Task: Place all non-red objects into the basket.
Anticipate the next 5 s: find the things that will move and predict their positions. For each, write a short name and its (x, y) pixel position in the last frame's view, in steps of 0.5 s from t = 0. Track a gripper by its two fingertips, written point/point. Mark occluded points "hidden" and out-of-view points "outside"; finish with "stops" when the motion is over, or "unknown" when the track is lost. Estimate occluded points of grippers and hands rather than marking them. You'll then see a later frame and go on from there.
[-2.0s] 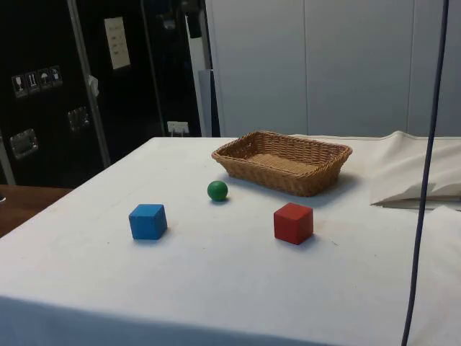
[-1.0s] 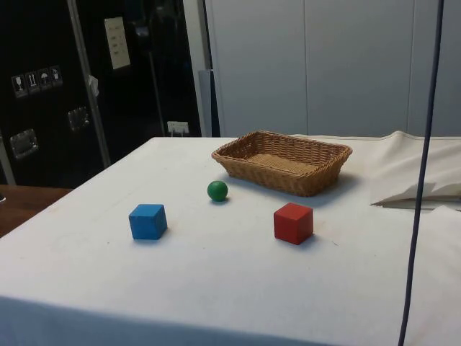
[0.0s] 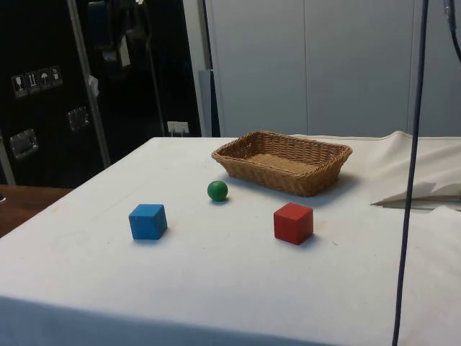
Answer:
robot gripper: (115, 79)/(140, 66) (112, 102)/(138, 87) (110, 120)/(135, 104) (102, 133)/(130, 116) (88, 146)/(117, 129) (92, 160)/(120, 142) (102, 169)/(126, 150) (116, 179)/(137, 161) (131, 190)/(151, 172) (136, 204)/(156, 185) (135, 211)/(156, 192)

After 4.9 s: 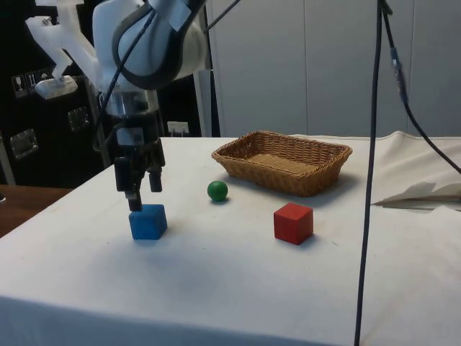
blue cube: (148, 221) (148, 221) (148, 221) (149, 220) (149, 207) (150, 184) (154, 160) (161, 143) (170, 134) (184, 128) (201, 124)
robot gripper: (135, 209)/(156, 190) (135, 219)/(157, 200) (135, 226)/(158, 207) (140, 226)/(155, 210) (141, 214)/(154, 200) (142, 191)/(155, 178) (145, 167)/(159, 154) (152, 149)/(166, 137) (161, 139)/(175, 128) (175, 133)/(189, 122) (193, 128)/(206, 117)

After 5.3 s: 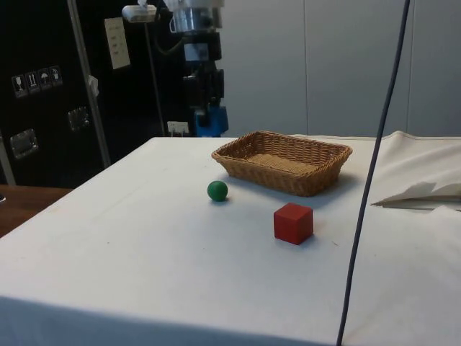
blue cube: (211, 122) (225, 118) (238, 118) (249, 120) (255, 127) (259, 131) (261, 139) (262, 146) (263, 154) stops
robot gripper: (204, 125)/(216, 115) (219, 122)/(230, 112) (232, 121)/(243, 111) (243, 125)/(254, 114) (249, 131)/(259, 121) (254, 136)/(263, 125) (256, 145)/(264, 132) (252, 149)/(264, 136) (248, 152)/(264, 138) (245, 139)/(261, 128) (237, 127)/(254, 117)

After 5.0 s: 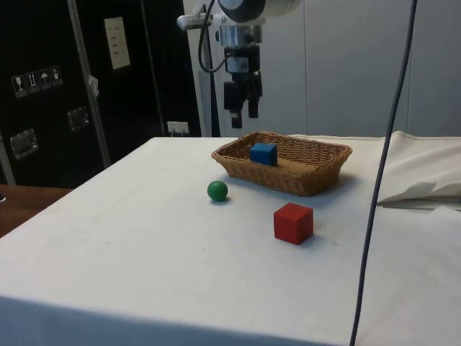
green ball: (218, 191) (218, 191) (218, 191) (218, 191) (218, 191) (218, 191) (218, 191) (218, 191) (217, 191) (214, 188) (213, 163)
robot gripper: (237, 127)/(254, 117) (226, 133)/(243, 121) (217, 141)/(236, 128) (209, 149)/(229, 136) (205, 161)/(225, 147) (206, 178)/(225, 162) (205, 190)/(225, 174) (206, 197)/(225, 181) (208, 200)/(223, 186) (209, 194)/(219, 185) (208, 168)/(219, 160)

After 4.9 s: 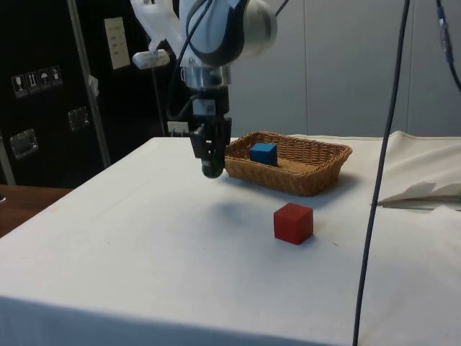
green ball: (212, 168) (215, 146) (224, 132) (240, 123) (256, 119) (272, 117) (289, 116) (301, 128) (304, 141) (292, 153) (289, 157)
robot gripper: (207, 172)/(218, 165) (210, 149)/(221, 142) (220, 134)/(230, 128) (236, 124)/(246, 119) (253, 121)/(261, 116) (270, 119)/(278, 114) (287, 119)/(294, 113) (300, 132)/(306, 124) (303, 145)/(309, 137) (302, 153)/(310, 142) (295, 152)/(306, 137)

